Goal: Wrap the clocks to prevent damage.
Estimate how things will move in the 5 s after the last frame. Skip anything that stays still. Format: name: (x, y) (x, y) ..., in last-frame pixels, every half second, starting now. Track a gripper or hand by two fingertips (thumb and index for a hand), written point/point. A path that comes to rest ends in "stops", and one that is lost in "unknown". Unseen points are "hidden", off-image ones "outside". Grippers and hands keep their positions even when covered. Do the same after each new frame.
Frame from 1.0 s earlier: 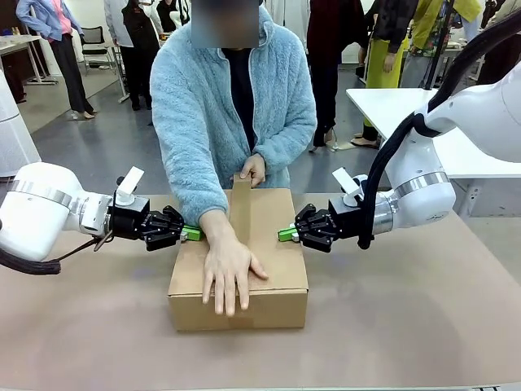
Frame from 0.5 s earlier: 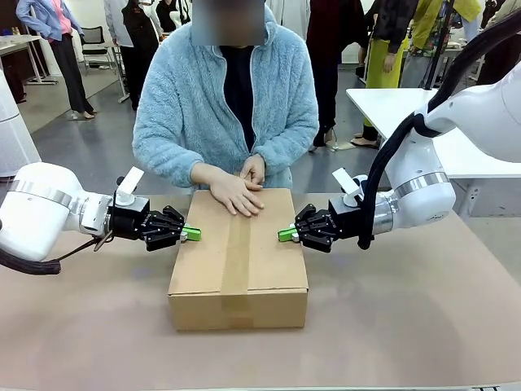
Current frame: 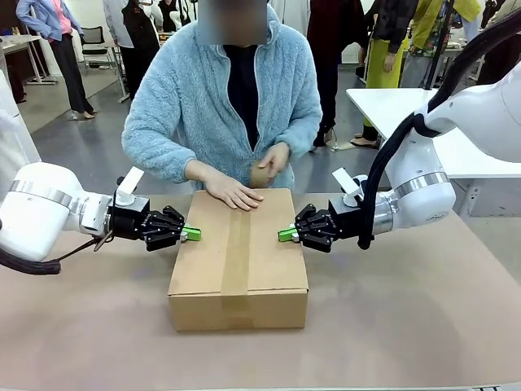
brown cardboard box: (239, 260) (239, 260) (239, 260) (239, 260) (239, 260) (239, 260) (239, 260) (239, 260) (237, 255) (232, 232) (262, 194)
roll of brown packing tape: (260, 176) hidden (385, 218) stops
hand on the left: (253, 191)/(263, 200) (249, 189)/(260, 199) (216, 193)/(210, 204) (205, 193)/(202, 202) (194, 197)/(191, 204) (190, 198)/(187, 205) (194, 190)/(190, 199) (199, 178)/(195, 187) (198, 180)/(189, 196) (199, 166)/(186, 184) (219, 143)/(210, 159)
hand on the right: (260, 166)/(269, 178) (351, 187)/(364, 193) (377, 208)/(396, 213) (299, 192)/(308, 198) outside outside outside (294, 179)/(298, 190) (286, 178)/(296, 196) (279, 164)/(293, 184) (290, 141)/(302, 157)
robot's left gripper: (201, 236)/(201, 236) (201, 236)/(201, 236) (201, 236)/(201, 236) (201, 236)/(201, 236) (201, 236)/(201, 236) (201, 236)/(201, 236) (191, 225)/(191, 225) (138, 211)/(138, 211) (90, 197)/(91, 197) (96, 199)/(96, 199) (95, 199)/(95, 199)
robot's right gripper: (279, 237)/(279, 237) (279, 237)/(279, 237) (279, 237)/(279, 237) (279, 237)/(279, 237) (279, 237)/(279, 237) (279, 237)/(279, 237) (285, 228)/(286, 229) (331, 211)/(331, 211) (358, 202)/(358, 202) stops

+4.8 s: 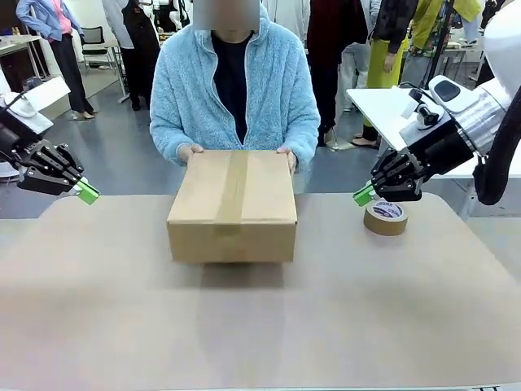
brown cardboard box: (234, 208) (305, 173) (340, 158) (374, 143) (409, 129) (426, 130) (443, 131) (452, 131) (457, 131) stops
hand on the left: (202, 150)/(188, 165) (245, 133)/(243, 152) (294, 127)/(298, 143) (343, 121)/(353, 134) (392, 116)/(408, 125) outside outside outside (432, 125)/(440, 140) (434, 125)/(450, 138) (434, 125)/(450, 139)
hand on the right: (278, 150)/(291, 167) (308, 128)/(318, 142) (329, 119)/(339, 131) (350, 109)/(359, 120) (371, 100)/(379, 109) (385, 107)/(394, 114) (399, 114)/(409, 118) (409, 108)/(415, 115) stops
robot's left gripper: (95, 199)/(96, 199) (95, 199)/(96, 199) (79, 204)/(98, 180) (85, 202)/(98, 186) (74, 204)/(96, 179) (75, 202)/(96, 177) (75, 203)/(95, 178) (66, 187)/(87, 165) (39, 157)/(59, 139) (25, 161)/(41, 142) (26, 161)/(42, 143)
robot's right gripper: (356, 201)/(356, 202) (357, 202)/(357, 202) (359, 183)/(367, 211) (358, 189)/(363, 211) (358, 185)/(366, 215) (356, 186)/(364, 216) (356, 186)/(364, 216) (366, 177)/(375, 204) (409, 152)/(423, 173) (441, 149)/(448, 166) (439, 148)/(446, 165)

